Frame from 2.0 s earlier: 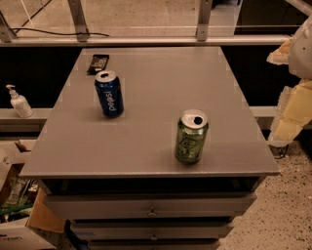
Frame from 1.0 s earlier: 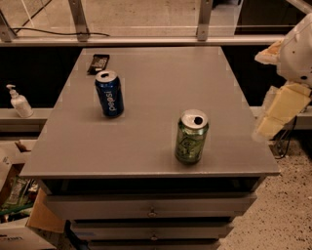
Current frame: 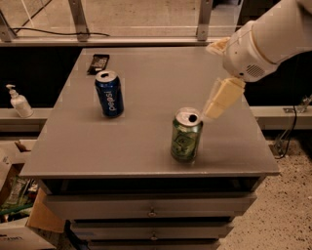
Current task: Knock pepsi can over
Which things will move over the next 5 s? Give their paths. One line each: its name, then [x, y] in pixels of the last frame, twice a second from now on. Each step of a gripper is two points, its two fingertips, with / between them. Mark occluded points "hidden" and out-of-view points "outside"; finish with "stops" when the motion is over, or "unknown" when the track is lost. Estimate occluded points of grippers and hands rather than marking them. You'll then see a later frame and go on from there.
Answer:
green soda can: [186, 135] [181, 131] [176, 128] [171, 121] [165, 109] [163, 108] [166, 107] [162, 108] stops
robot gripper: [206, 119]/[207, 49] [201, 114]/[200, 44] [197, 109]/[193, 39] [195, 105]/[190, 36] [198, 104]/[194, 34] [206, 104]/[199, 33] [207, 108]/[199, 37] [186, 112]/[185, 44] [166, 113]/[170, 50] [146, 114]/[153, 56] [125, 114]/[136, 62]

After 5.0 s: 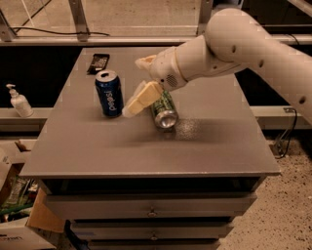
blue Pepsi can: [109, 94] [109, 94] [109, 94] [109, 89] [110, 83] [122, 73] [135, 62] [151, 62] [165, 69] [174, 74] [175, 77]
robot gripper: [125, 114]/[136, 62] [113, 114]/[125, 67] [101, 113]/[113, 72] [102, 102]/[112, 70] [103, 91]/[111, 68] [118, 81]/[121, 59] [133, 71]/[132, 50] [152, 73]/[146, 51] [167, 80]/[160, 57] [176, 85]/[169, 62] [178, 87]/[170, 64]

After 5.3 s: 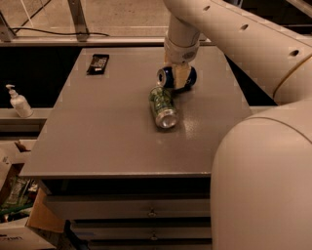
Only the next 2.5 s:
robot gripper: [179, 89]/[171, 66] [184, 94]/[166, 59] [189, 98]/[162, 51] [194, 98]/[171, 50] [198, 98]/[179, 48] [207, 92]/[196, 42]

